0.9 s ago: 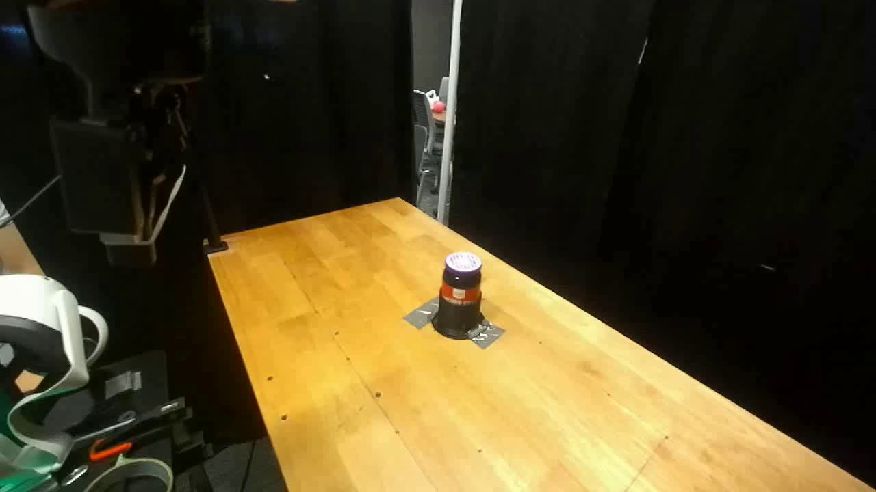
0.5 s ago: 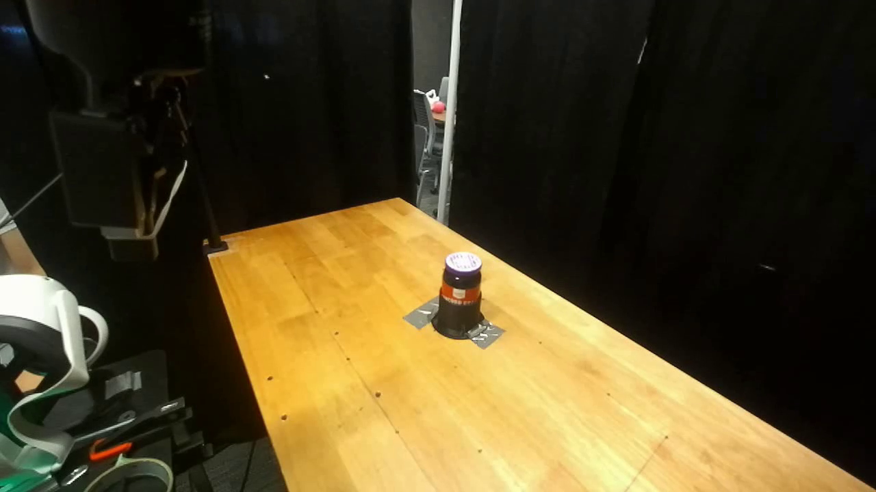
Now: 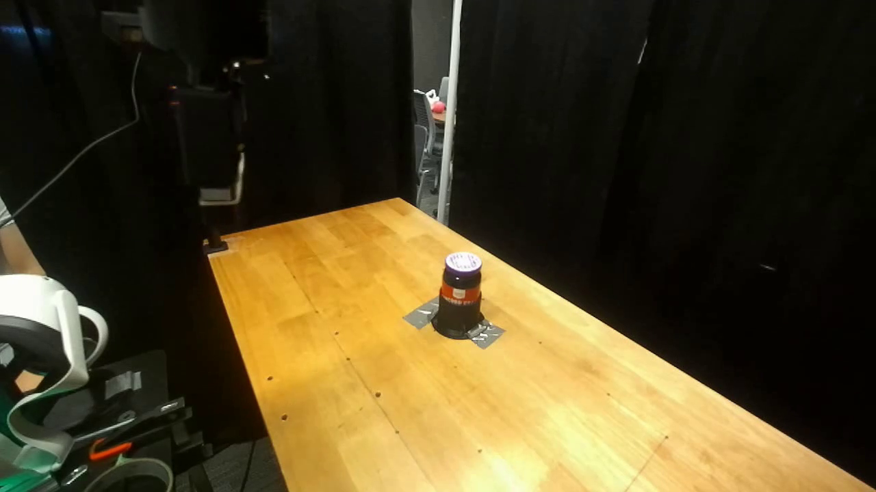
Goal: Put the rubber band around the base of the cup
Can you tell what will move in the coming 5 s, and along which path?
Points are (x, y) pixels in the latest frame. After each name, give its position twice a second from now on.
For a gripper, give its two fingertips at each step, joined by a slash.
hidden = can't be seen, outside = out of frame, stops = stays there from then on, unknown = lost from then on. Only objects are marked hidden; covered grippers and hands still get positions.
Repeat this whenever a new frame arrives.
rubber band: (226, 186) (354, 182) (419, 201) (446, 225) (462, 249) (460, 259) (458, 269) (454, 277) (446, 282) stops
gripper: (225, 225)/(232, 179) (379, 202)/(356, 175) (442, 217)/(413, 195) (462, 241)/(434, 218) (484, 265)/(455, 242) (498, 280)/(469, 257) (489, 286)/(461, 262) (455, 296)/(431, 269) (443, 298)/(421, 269) (443, 305)/(422, 276) (435, 304)/(420, 284)

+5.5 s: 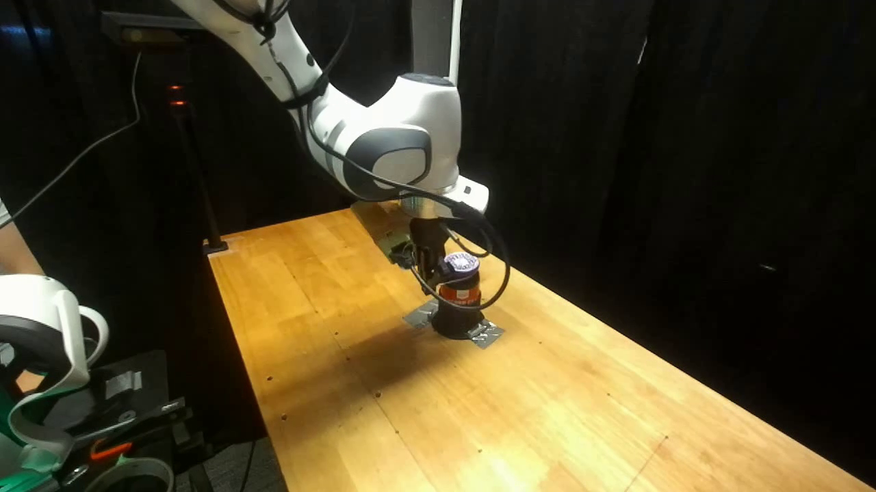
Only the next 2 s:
rubber band: (450, 283) (454, 282) (457, 278) (461, 272) (463, 269)
gripper: (429, 292)/(426, 288) (430, 289)/(427, 285) (432, 279)/(429, 275) (429, 264)/(426, 260) (425, 260)/(420, 253)

